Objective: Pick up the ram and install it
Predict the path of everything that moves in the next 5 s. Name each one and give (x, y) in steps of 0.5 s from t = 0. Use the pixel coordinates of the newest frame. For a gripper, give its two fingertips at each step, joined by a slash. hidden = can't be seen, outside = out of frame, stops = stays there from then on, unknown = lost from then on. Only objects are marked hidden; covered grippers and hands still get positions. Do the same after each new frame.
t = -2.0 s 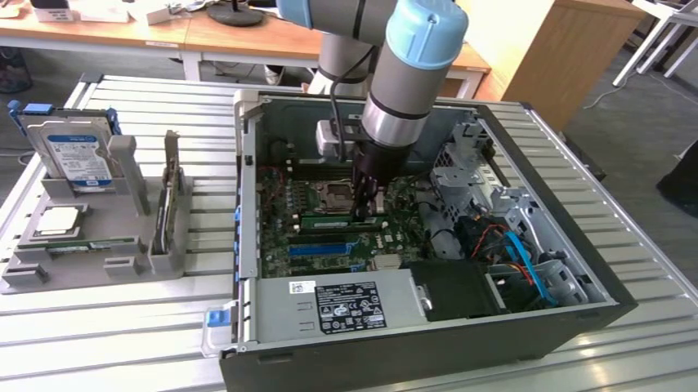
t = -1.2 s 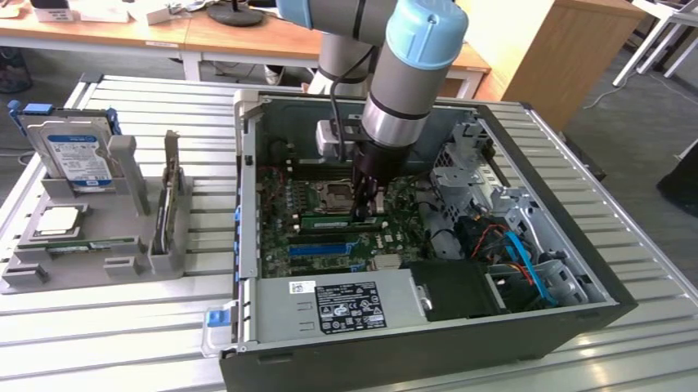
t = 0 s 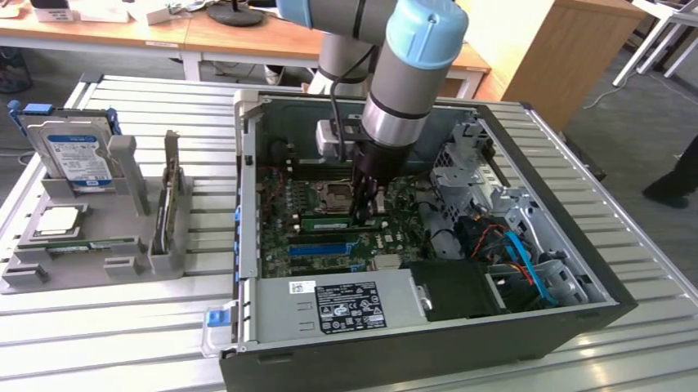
black robot gripper: (359, 224)/(359, 219) (360, 218)/(360, 213) (362, 212)/(362, 207) (363, 206)/(363, 202) stops

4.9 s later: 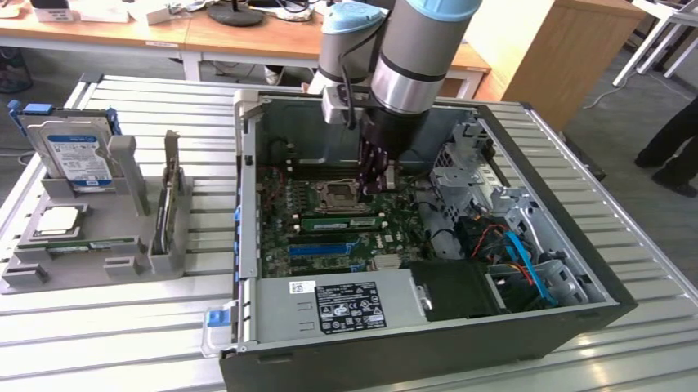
black robot gripper: (364, 201)/(364, 197) (370, 201)/(370, 197) (376, 201)/(376, 197) (382, 201)/(382, 197) (385, 201)/(385, 197) (388, 201)/(388, 197) (391, 201)/(391, 197) (393, 201)/(393, 197) (392, 203)/(392, 198) (391, 205)/(391, 201) (390, 208)/(390, 204)

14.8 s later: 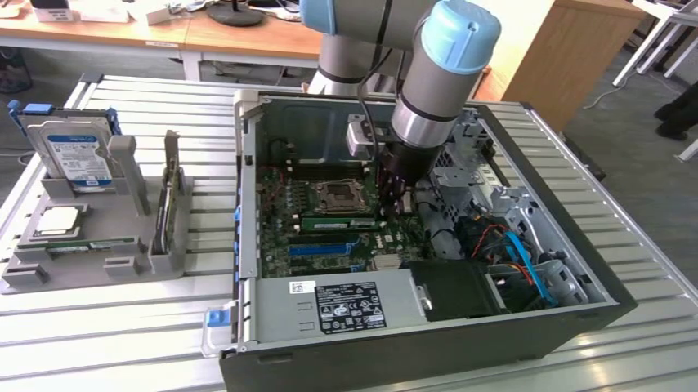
black robot gripper: (383, 222)/(383, 218) (383, 220)/(383, 216) (384, 218)/(384, 214) (386, 215)/(386, 210) (386, 213)/(386, 209) (383, 213)/(383, 209) (375, 213)/(375, 208) (367, 213)/(367, 208) (360, 213)/(360, 208) (353, 213)/(353, 209) (345, 213)/(345, 209)

